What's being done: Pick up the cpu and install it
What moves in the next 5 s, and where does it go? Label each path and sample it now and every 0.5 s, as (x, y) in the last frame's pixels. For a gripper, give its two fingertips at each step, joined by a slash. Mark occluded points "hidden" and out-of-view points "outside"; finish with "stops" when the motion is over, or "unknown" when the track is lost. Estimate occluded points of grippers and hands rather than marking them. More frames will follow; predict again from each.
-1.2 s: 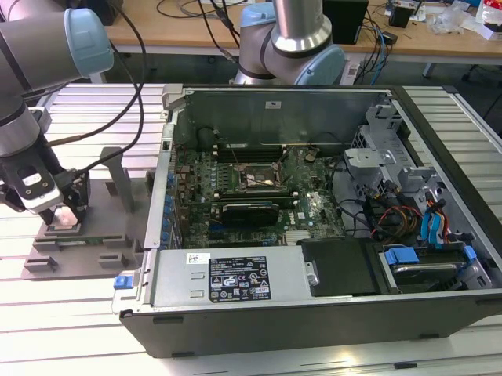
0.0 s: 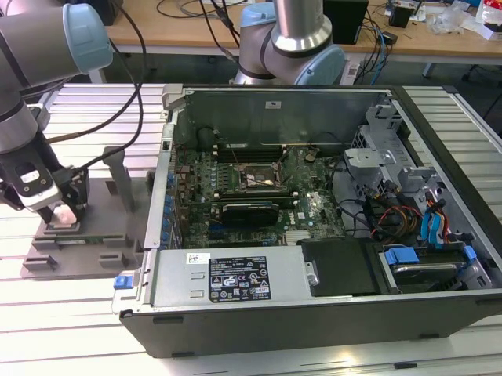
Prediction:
square silver CPU: (64, 216) (62, 213) (60, 211) (58, 208) (57, 205) (56, 204) (56, 203) (55, 202) (53, 200) (52, 198) (50, 196)
gripper: (81, 216)/(55, 219) (80, 214)/(53, 217) (79, 212)/(51, 215) (77, 208)/(49, 211) (75, 206)/(48, 209) (75, 205)/(47, 208) (74, 204)/(46, 207) (74, 204)/(46, 207) (73, 202)/(44, 205) (72, 200)/(43, 203) (70, 197)/(41, 200)

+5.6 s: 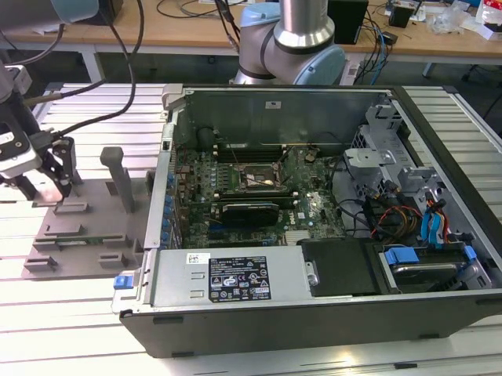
square silver CPU: (48, 193) (46, 191) (44, 188) (41, 184) (39, 181) (37, 178) (35, 175) (33, 172) (31, 169) (29, 167) (27, 164)
gripper: (68, 194)/(39, 197) (67, 191)/(37, 194) (65, 188)/(35, 191) (63, 185)/(32, 188) (61, 182)/(30, 186) (59, 179)/(28, 182) (57, 175)/(25, 178) (55, 173)/(23, 176) (53, 169)/(21, 172) (52, 167)/(19, 170) (50, 164)/(17, 167)

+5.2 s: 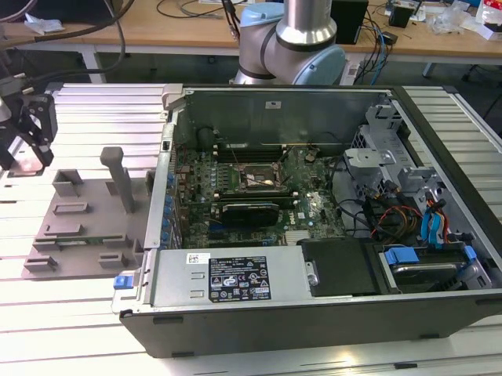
square silver CPU: (26, 163) (24, 161) (23, 159) (22, 157) (20, 154) (17, 150) (13, 143) (8, 136) (5, 131) (14, 131) (21, 131)
gripper: (50, 164)/(17, 167) (49, 162)/(15, 165) (48, 160)/(14, 163) (46, 158)/(13, 161) (45, 155)/(10, 158) (42, 151)/(7, 154) (36, 140)/outside (31, 133)/outside (31, 132)/outside (42, 132)/(5, 135) (48, 132)/(11, 135)

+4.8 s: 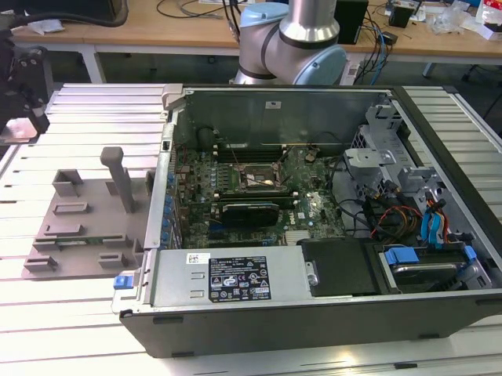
square silver CPU: (20, 131) (23, 131) (29, 131) (37, 131) (46, 131) (59, 131) (81, 131) (102, 132) (114, 133) (121, 134) (136, 138)
gripper: (46, 132)/(9, 135) (49, 132)/(12, 135) (55, 132)/(19, 135) (63, 132)/(27, 135) (71, 132)/(35, 135) (82, 132)/(46, 135) (116, 133)/(81, 135) (125, 133)/(90, 136) (136, 134)/(102, 137) (144, 136)/(110, 139) (156, 139)/(122, 142)

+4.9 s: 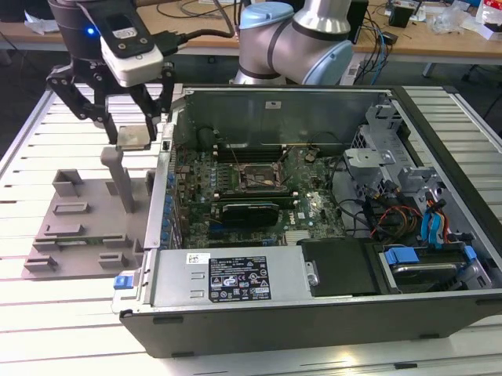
square silver CPU: (133, 138) (147, 137) (160, 137) (173, 138) (181, 138) (189, 138) (197, 138) (206, 138) (212, 137) (218, 138) (224, 140)
gripper: (154, 139)/(120, 142) (168, 138)/(135, 141) (181, 139)/(149, 142) (191, 140)/(159, 142) (201, 140)/(170, 143) (209, 141)/(178, 143) (215, 139)/(184, 142) (221, 139)/(191, 141) (228, 139)/(198, 142) (233, 138)/(204, 140) (240, 140)/(212, 143)

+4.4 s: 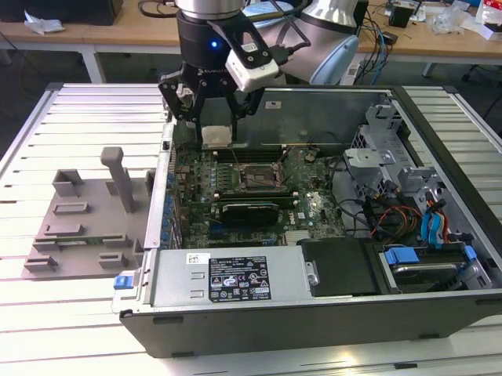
square silver CPU: (217, 137) (223, 139) (229, 142) (235, 144) (241, 146) (247, 148) (253, 149) (258, 150) (263, 151) stops
gripper: (232, 138)/(203, 140) (239, 140)/(211, 142) (244, 143)/(216, 145) (248, 145)/(221, 147) (254, 146)/(227, 149) (258, 147)/(232, 149) (266, 148)/(240, 150) (271, 151)/(245, 153) (275, 152)/(251, 153) stops

